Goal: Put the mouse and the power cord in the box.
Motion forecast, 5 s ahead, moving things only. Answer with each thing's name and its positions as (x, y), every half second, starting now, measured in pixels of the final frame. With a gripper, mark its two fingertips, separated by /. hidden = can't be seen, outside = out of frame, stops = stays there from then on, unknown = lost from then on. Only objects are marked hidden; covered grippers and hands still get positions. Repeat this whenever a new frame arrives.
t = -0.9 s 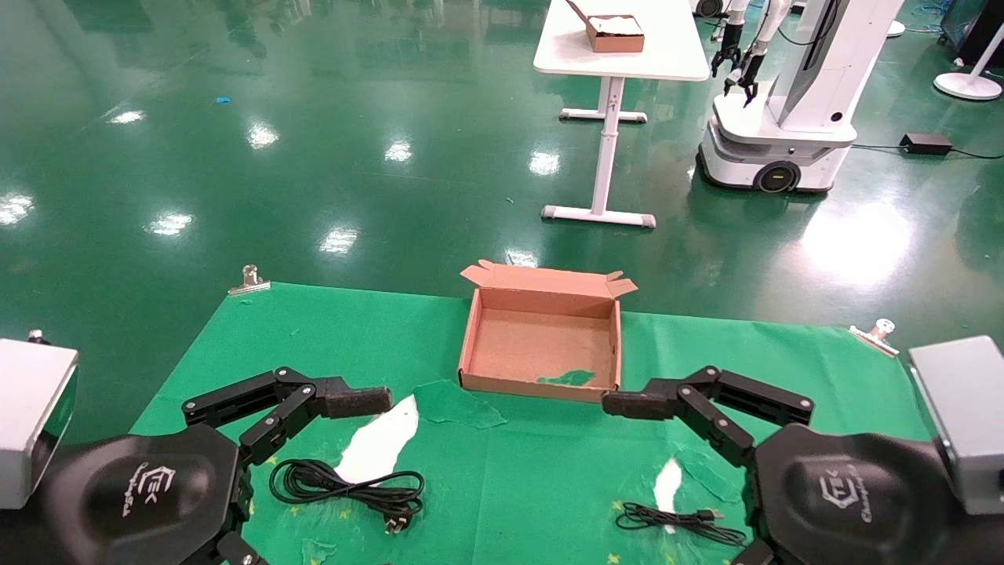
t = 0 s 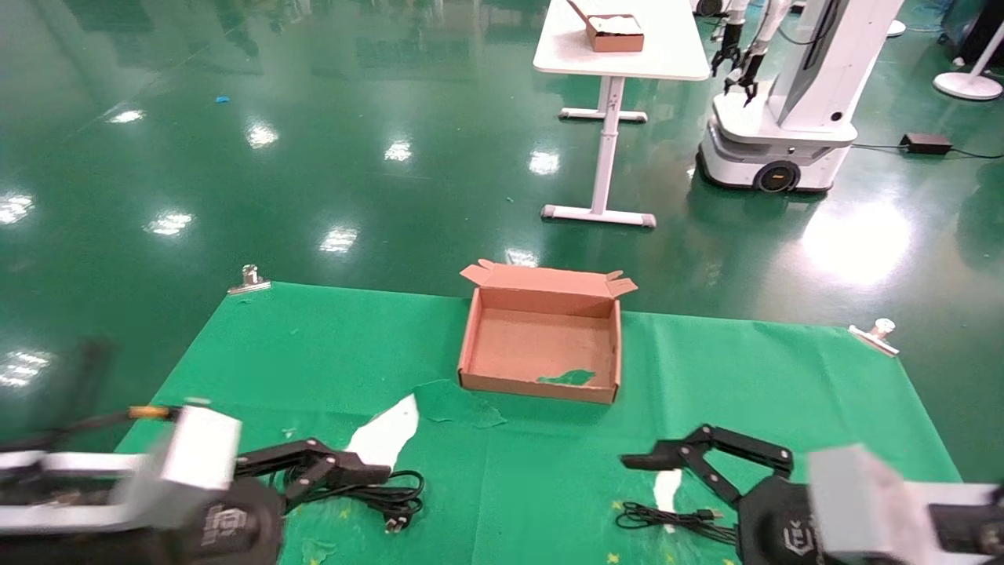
black coiled power cord: (350, 491) (350, 491) (350, 491) (350, 491) (350, 491) (350, 491) (350, 491) (351, 487) (353, 477) (352, 467) (372, 423)
black wired mouse: hidden hidden hidden hidden hidden hidden (822, 534) (822, 533) (821, 530) (819, 527) (817, 511)
robot's left gripper: outside/(391, 482) (386, 559)/(384, 476) (374, 512)/(376, 444) (347, 501)/(355, 439) (345, 502)/(352, 441) (346, 502)/(353, 442) (347, 502)/(353, 442) (349, 497)/(355, 447) (353, 487)/(356, 459) (354, 476)/(355, 466) (388, 418)/(389, 410)
robot's right gripper: outside/(634, 465) outside/(648, 484) outside/(647, 481) outside/(665, 481) outside/(687, 490) (700, 530)/(701, 464) (683, 514)/(686, 451) (682, 512)/(684, 455) (678, 502)/(680, 465) (677, 491)/(678, 477) (690, 433)/(691, 428)

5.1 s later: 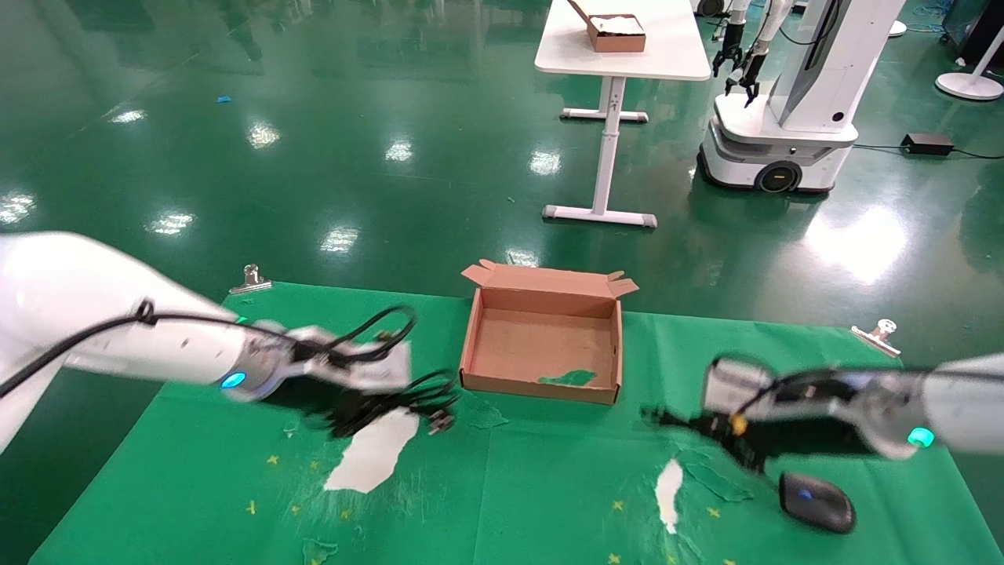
black coiled power cord: (383, 403) (559, 312) (587, 325) (570, 356) (557, 381) stops
black wired mouse: (816, 502) (747, 323) (849, 394) (755, 354) (663, 320) (589, 314) (565, 313) (591, 338) (599, 359) (591, 367) (591, 367)
robot's left gripper: (411, 397)/(411, 389) (540, 325)/(541, 316) (568, 327)/(570, 317) (523, 292)/(525, 270) (412, 282)/(410, 236) (399, 297)/(396, 236) (399, 300)/(395, 237) (398, 300)/(394, 237) (398, 300)/(394, 236) (399, 301)/(395, 238) (425, 359)/(415, 295)
robot's right gripper: (699, 405)/(700, 401) (783, 276)/(785, 272) (812, 261)/(814, 257) (773, 252)/(774, 248) (649, 210)/(650, 206) (560, 208)/(561, 204) (561, 247)/(562, 244) (567, 260)/(568, 255) (566, 261)/(569, 247) (560, 282)/(572, 244) (557, 305)/(584, 252)

